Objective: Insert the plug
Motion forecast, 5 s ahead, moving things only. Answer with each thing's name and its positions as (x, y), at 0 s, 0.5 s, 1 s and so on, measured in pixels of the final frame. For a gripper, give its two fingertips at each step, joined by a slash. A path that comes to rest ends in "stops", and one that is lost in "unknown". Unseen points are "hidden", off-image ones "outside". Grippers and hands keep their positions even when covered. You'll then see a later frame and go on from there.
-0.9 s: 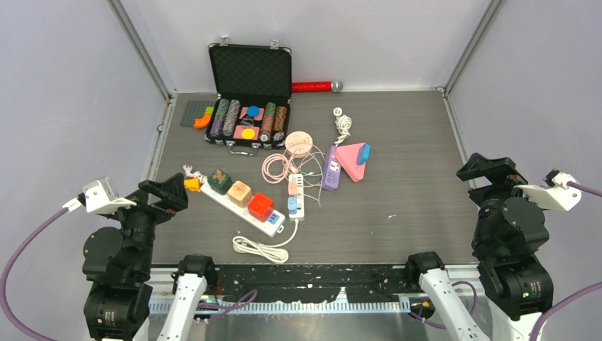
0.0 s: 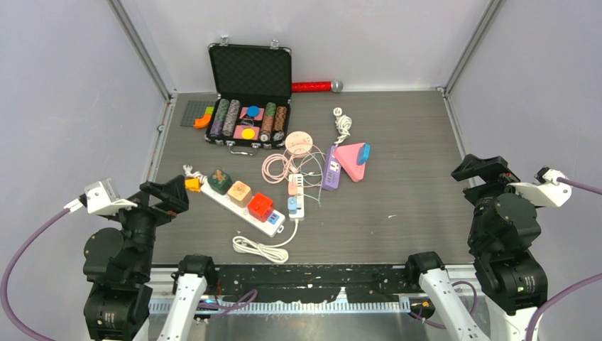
robot's left gripper: (150, 186)/(181, 172) (156, 180)/(187, 166) (159, 175)/(189, 160) (159, 173)/(189, 158) (160, 173)/(190, 158) (182, 188)/(209, 173) (187, 192)/(212, 174) (197, 195)/(220, 178) (211, 200)/(233, 183) (218, 196)/(240, 180) (215, 196)/(238, 182)
robot's right gripper: (470, 153)/(496, 178) (463, 151)/(490, 175) (460, 144)/(487, 169) (460, 144)/(487, 168) (452, 142)/(479, 165) (374, 158)/(402, 166) (332, 182)/(357, 187) (319, 175)/(343, 180) (316, 174)/(339, 179) (319, 174)/(343, 177) (336, 178)/(357, 182)

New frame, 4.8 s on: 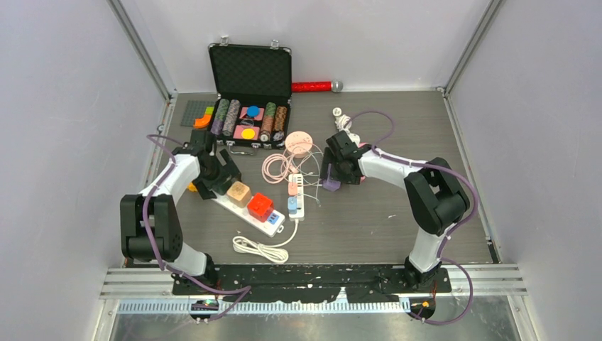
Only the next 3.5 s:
dark green cube adapter: (219, 181) (218, 183) (216, 186) (216, 186) (225, 176) (228, 167) stops
purple power strip: (333, 170) (365, 166) stops
pink triangular socket: (356, 159) (378, 151) stops
robot's left gripper: (216, 196)/(239, 181) (215, 195)/(238, 182) (209, 194)/(234, 183) (206, 187)/(232, 184) (219, 177)/(238, 175) (213, 158)/(239, 156) (188, 151)/(218, 146) (170, 179)/(202, 168)
robot's right gripper: (325, 177)/(347, 181) (356, 172)/(380, 176) (347, 154)/(371, 158) (349, 156)/(374, 160) (354, 156)/(379, 161) (356, 151)/(381, 157) (387, 134)/(415, 144) (472, 150)/(500, 175)

